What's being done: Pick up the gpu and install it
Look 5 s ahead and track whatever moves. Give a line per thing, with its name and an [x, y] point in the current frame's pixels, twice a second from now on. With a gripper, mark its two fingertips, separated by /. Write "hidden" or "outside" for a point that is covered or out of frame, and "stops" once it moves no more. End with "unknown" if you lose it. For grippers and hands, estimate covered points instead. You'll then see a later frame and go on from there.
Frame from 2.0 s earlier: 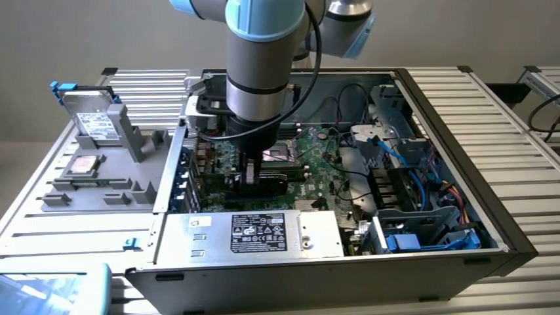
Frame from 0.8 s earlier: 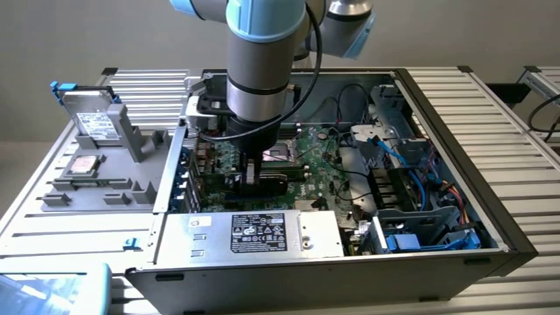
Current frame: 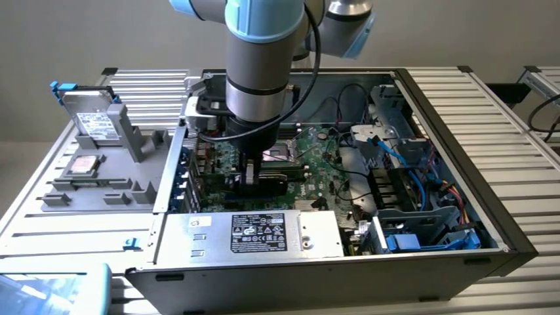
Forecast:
gripper: [246, 183]/[246, 192] [246, 183]/[246, 192] [246, 183]/[246, 192] [246, 183]/[246, 192] [246, 182]/[246, 193] [246, 179]/[246, 191] [246, 171]/[245, 184] [245, 163]/[244, 175] stops

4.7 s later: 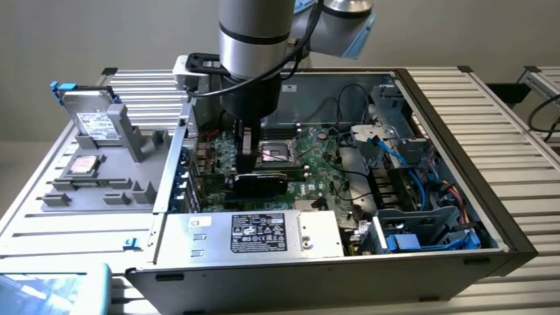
gripper: [245, 158]/[244, 171] [245, 159]/[244, 171] [244, 163]/[244, 166] [247, 164]/[247, 165] [249, 163]/[249, 163] [244, 164]/[244, 165] [243, 166]/[243, 167] [240, 168]/[240, 169] [239, 169]/[239, 170] stops

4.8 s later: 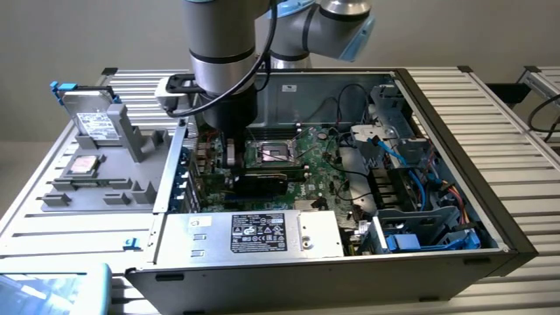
gripper: [238, 172]/[238, 173] [238, 172]/[238, 173] [242, 167]/[242, 168] [251, 169]/[251, 170] [254, 169]/[254, 170] [254, 170]/[254, 171] [254, 171]/[254, 172] [253, 174]/[253, 175] [253, 173]/[253, 173] [251, 164]/[251, 165] [244, 162]/[244, 163]

